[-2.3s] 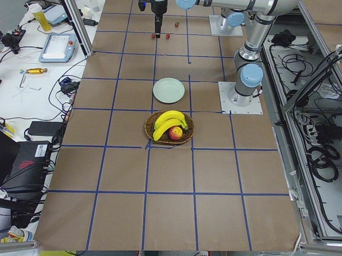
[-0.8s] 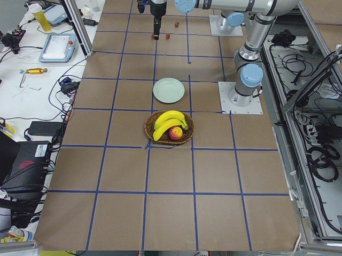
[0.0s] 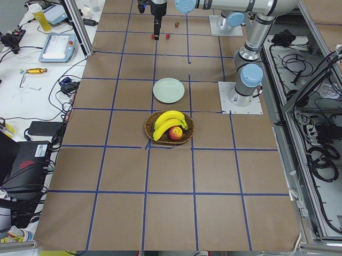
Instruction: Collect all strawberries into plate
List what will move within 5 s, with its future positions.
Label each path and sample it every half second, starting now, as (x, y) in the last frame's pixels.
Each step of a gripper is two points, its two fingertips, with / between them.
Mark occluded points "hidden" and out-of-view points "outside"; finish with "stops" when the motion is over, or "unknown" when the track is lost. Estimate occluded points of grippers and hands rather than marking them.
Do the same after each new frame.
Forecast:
red strawberry: (177, 25) (177, 25) (177, 25) (177, 25) (177, 25) (177, 25) hidden hidden hidden hidden (170, 58)
robot's right gripper: outside (163, 2)/outside (169, 18)/(169, 11) (175, 26)/(174, 19) (177, 28)/(175, 21) (176, 27)/(176, 24) (172, 23)/(171, 21) (162, 21)/(162, 19) (161, 33)/(161, 30) (165, 53)/(166, 50) (168, 60)/(168, 56)

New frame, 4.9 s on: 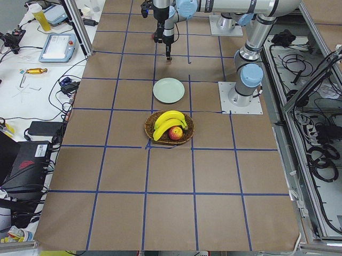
red strawberry: (153, 36) (153, 36) (153, 36) (153, 36) (153, 36) (154, 41) (155, 46) (159, 53) (167, 63) (169, 65) (169, 65)
robot's right gripper: (168, 60)/(168, 57) (165, 57)/(166, 49) (158, 41)/(158, 34) (155, 38)/(155, 30) (155, 39)/(155, 33) (152, 37)/(152, 35) (152, 45)/(153, 43) (166, 61)/(167, 59) (170, 66)/(170, 61) (160, 55)/(162, 47) (162, 39)/(162, 32)

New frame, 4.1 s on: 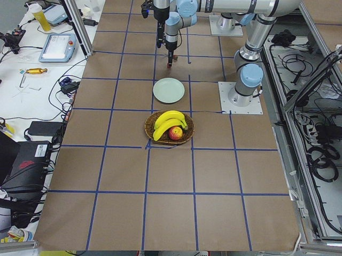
red strawberry: hidden hidden hidden (168, 36) hidden hidden hidden (165, 58) stops
robot's right gripper: (169, 66)/(170, 59) (159, 51)/(160, 43) (164, 39)/(164, 31) (167, 39)/(166, 32) (165, 38)/(165, 35) (159, 41)/(160, 38) (163, 57)/(164, 54) (163, 58)/(165, 53) (159, 44)/(160, 37) (160, 20)/(159, 14) outside

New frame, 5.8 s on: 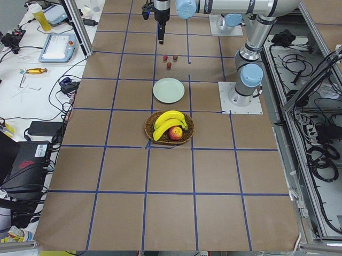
red strawberry: (169, 65) (169, 65) (169, 65) (169, 65) (169, 65) (169, 65) (169, 65) (169, 65) (169, 65) (169, 67) (167, 75)
robot's left gripper: (162, 45)/(163, 35) (162, 45)/(163, 34) (162, 45)/(163, 34) (161, 45)/(162, 35) (161, 45)/(162, 35) (161, 48)/(163, 39) (165, 60)/(166, 51) (168, 68)/(168, 60) (168, 70)/(169, 63) (166, 68)/(167, 65) (163, 76)/(164, 73)

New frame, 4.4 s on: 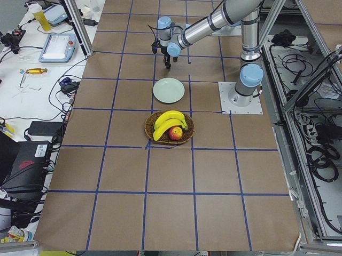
red strawberry: (169, 65) (167, 73) (166, 82) (162, 87) (159, 89) stops
red strawberry: hidden hidden hidden hidden hidden hidden (165, 59) (165, 63) (164, 68) (167, 75) (170, 82)
robot's left gripper: (167, 69)/(168, 66) (163, 72)/(163, 70) (167, 86)/(167, 83) (165, 81)/(166, 72) (164, 64)/(163, 55) (163, 62)/(162, 53) (166, 63)/(165, 57) (166, 61)/(165, 58) (164, 72)/(164, 69) (171, 85)/(171, 81) (169, 77)/(169, 69)

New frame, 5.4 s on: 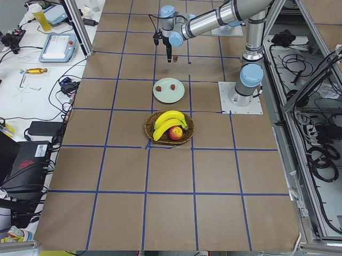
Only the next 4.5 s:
red strawberry: (175, 58) (174, 58) (172, 58) (171, 58) (169, 74) (169, 85) (172, 92) stops
robot's left gripper: (170, 63)/(169, 55) (174, 61)/(174, 53) (175, 62)/(175, 57) (171, 61)/(171, 58) (166, 76)/(167, 73) (169, 85)/(170, 79) (158, 73)/(160, 64) (153, 48)/(154, 38) (155, 35)/(157, 24) (158, 38)/(159, 29)

